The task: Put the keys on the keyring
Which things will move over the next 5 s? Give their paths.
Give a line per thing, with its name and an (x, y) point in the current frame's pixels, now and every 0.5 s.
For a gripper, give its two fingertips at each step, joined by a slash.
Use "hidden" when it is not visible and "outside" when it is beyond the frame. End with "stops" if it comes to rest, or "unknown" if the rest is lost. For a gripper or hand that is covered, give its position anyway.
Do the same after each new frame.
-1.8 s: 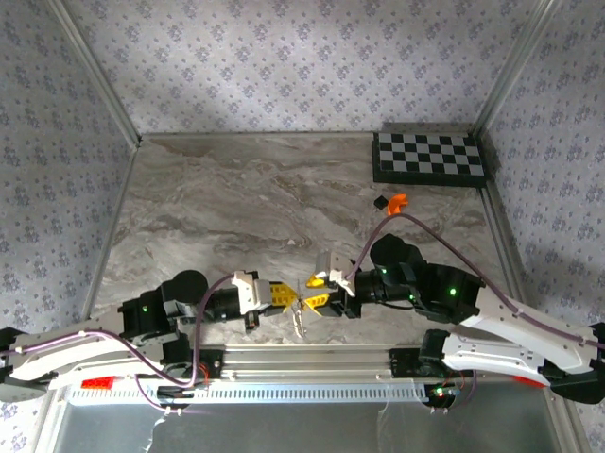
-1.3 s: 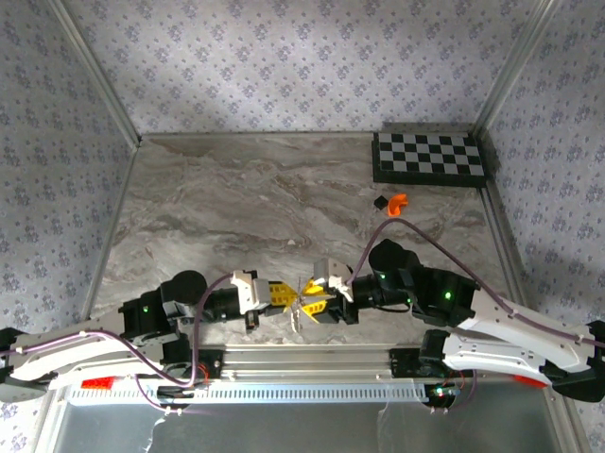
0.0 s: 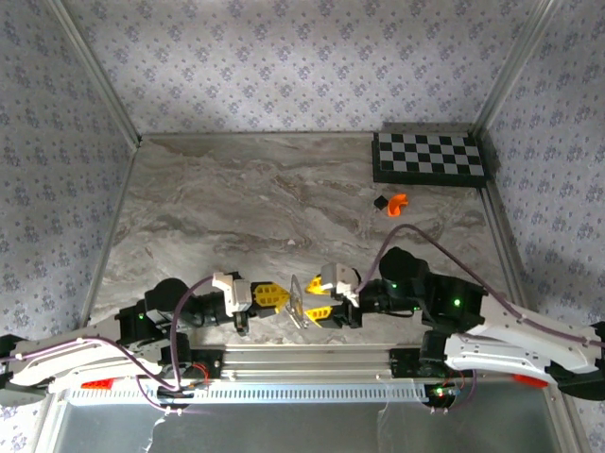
metal keyring plate: (297, 302) (297, 305) (295, 306) (292, 307) (294, 308) (298, 307) (301, 304) (300, 307) (296, 310) (288, 310) (285, 310)
key with yellow tag: (294, 311) (298, 307) (301, 303) (302, 300) (302, 300) (304, 302) (306, 303) (305, 303) (300, 303) (288, 302) (287, 303)
robot's right gripper: (306, 312)/(307, 292) (302, 305)/(303, 286) (296, 300)/(297, 287) (296, 299)/(296, 295) (297, 301)/(297, 301) (303, 299)/(303, 299) (306, 300)/(306, 299) (304, 301)/(304, 301) (302, 300)/(302, 300) (295, 308)/(295, 291) (290, 304)/(290, 288)

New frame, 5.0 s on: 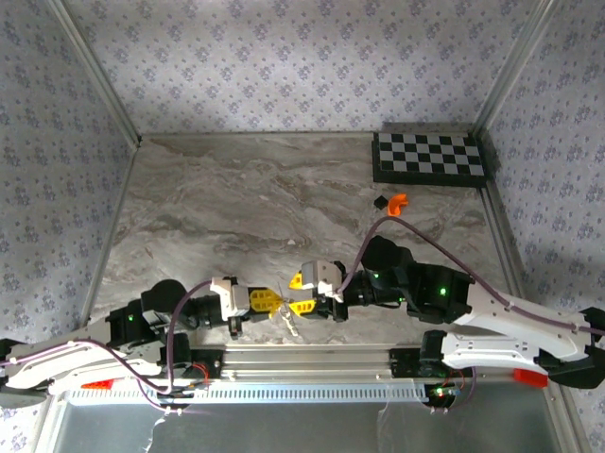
metal keyring plate: (285, 310) (281, 311) (284, 314) (282, 314) (284, 313) (285, 313) (286, 314) (289, 313) (293, 305) (300, 301) (301, 307)
key with yellow tag: (287, 303) (291, 302) (291, 305) (292, 305) (291, 307) (293, 305) (295, 302) (295, 302) (300, 298) (306, 297) (306, 300)
robot's left gripper: (283, 299)/(283, 299) (283, 300)/(283, 300) (284, 302)/(284, 302) (285, 302)/(285, 303) (285, 302)/(285, 303) (286, 303)/(286, 303) (288, 304)/(288, 304) (289, 303)/(289, 303) (284, 288)/(287, 297) (292, 289)/(295, 300) (298, 290)/(299, 298)
robot's right gripper: (290, 305)/(290, 288) (290, 301)/(290, 301) (289, 303)/(289, 303) (297, 310)/(296, 293) (293, 308)/(293, 293) (289, 308)/(288, 297) (289, 307)/(289, 300) (290, 304)/(290, 303) (297, 292)/(297, 292) (304, 293)/(304, 292) (303, 296)/(303, 296)

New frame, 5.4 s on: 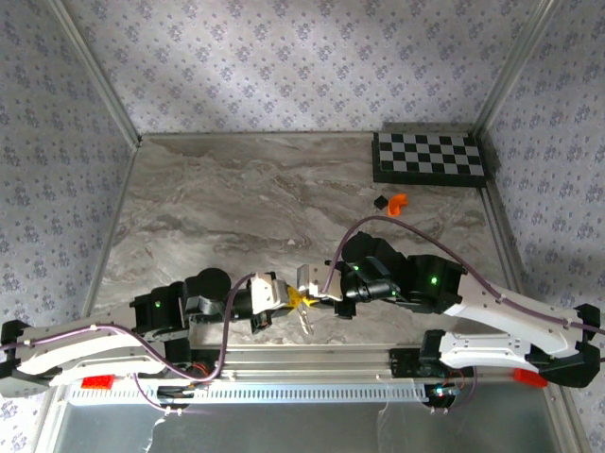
robot's left gripper: (300, 296)/(300, 296) (299, 295)/(299, 295) (299, 296)/(299, 296) (299, 298)/(299, 298) (300, 303)/(300, 304) (301, 305)/(301, 305) (302, 302)/(302, 303) (302, 302)/(302, 302) (301, 300)/(301, 300) (294, 282)/(296, 293) (297, 283)/(300, 295)
robot's right gripper: (304, 298)/(304, 297) (305, 299)/(304, 291) (308, 303)/(308, 294) (309, 299)/(309, 299) (309, 303)/(309, 302) (306, 307)/(305, 302) (316, 309)/(315, 291) (308, 306)/(308, 294) (305, 301)/(305, 300) (308, 291)/(308, 291) (310, 293)/(310, 292)

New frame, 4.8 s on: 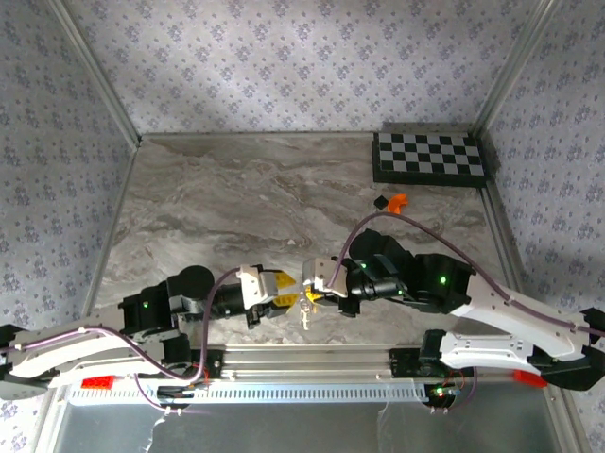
metal keyring plate: (304, 301) (304, 297) (305, 303) (302, 306) (299, 309) (299, 310) (302, 313) (304, 312) (304, 315) stops
key with yellow tag: (311, 297) (311, 295) (309, 296) (307, 299) (306, 303) (306, 305) (309, 305) (309, 309) (310, 312) (309, 308) (308, 307)
robot's left gripper: (295, 282)/(298, 294) (300, 285)/(302, 294) (302, 291)/(302, 291) (299, 292)/(299, 292) (297, 296)/(297, 296) (298, 297)/(298, 297) (299, 301)/(299, 301) stops
robot's right gripper: (309, 293)/(309, 293) (308, 291)/(308, 290) (307, 292)/(307, 292) (310, 299)/(311, 288) (308, 298)/(308, 289) (306, 299)/(306, 298) (304, 303)/(304, 303) (307, 308)/(307, 303) (316, 309)/(315, 298) (308, 309)/(307, 297) (303, 309)/(302, 300)

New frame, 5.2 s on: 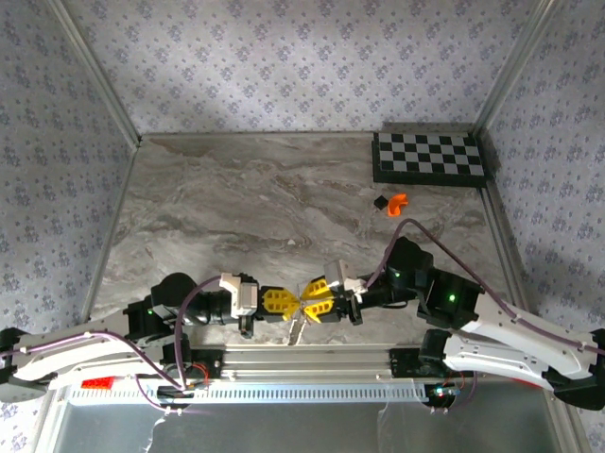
metal keyring plate: (299, 314) (295, 310) (293, 311) (294, 309) (295, 308) (297, 311) (299, 309) (297, 305) (298, 294) (306, 263) (310, 243)
key with yellow tag: (307, 308) (303, 306) (303, 304) (302, 303) (303, 301) (305, 302) (306, 300) (308, 296) (308, 277) (315, 253) (323, 231)
robot's left gripper: (299, 301)/(299, 301) (295, 298)/(295, 298) (295, 298)/(295, 299) (294, 298)/(294, 298) (293, 298)/(293, 298) (297, 299)/(297, 299) (296, 299)/(296, 299) (292, 294)/(292, 294) (294, 284)/(295, 286) (283, 271)/(292, 287) (254, 249)/(284, 277)
robot's right gripper: (303, 310)/(302, 299) (307, 312)/(306, 299) (302, 314)/(301, 300) (298, 309)/(297, 300) (300, 305)/(299, 304) (302, 304)/(302, 304) (305, 300)/(305, 300) (309, 295)/(309, 295) (305, 277)/(305, 276) (311, 254)/(311, 254) (321, 230)/(321, 230)

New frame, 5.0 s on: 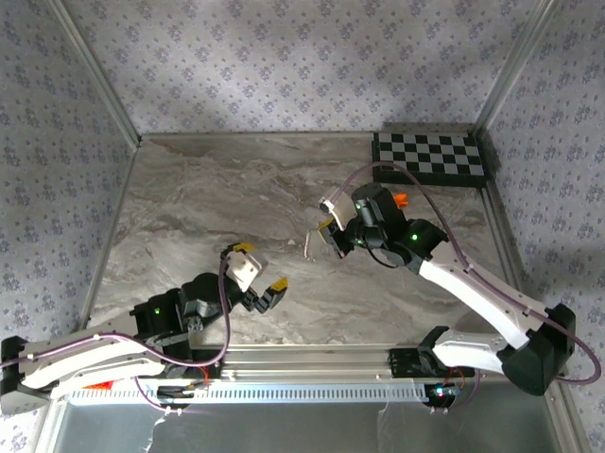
metal keyring plate: (310, 243) (311, 234) (303, 229) (307, 236) (304, 248) (307, 253) stops
key with yellow tag: (323, 231) (318, 226) (310, 223) (316, 242) (324, 261) (331, 273) (335, 277) stops
robot's left gripper: (254, 249)/(283, 276) (235, 252)/(267, 271) (213, 256)/(247, 268) (206, 258)/(241, 269) (205, 258)/(240, 269) (203, 256)/(239, 267) (194, 254)/(231, 261) (181, 248)/(220, 253) (148, 248)/(188, 241) (148, 251)/(185, 242) (156, 247)/(191, 240)
robot's right gripper: (321, 230)/(322, 229) (316, 219)/(316, 219) (307, 215)/(307, 215) (316, 241)/(316, 241) (325, 262)/(325, 262) (331, 270)/(332, 269) (332, 265)/(342, 261) (340, 249)/(371, 238) (389, 226)/(425, 227) (400, 229)/(435, 230) (399, 229)/(433, 230)

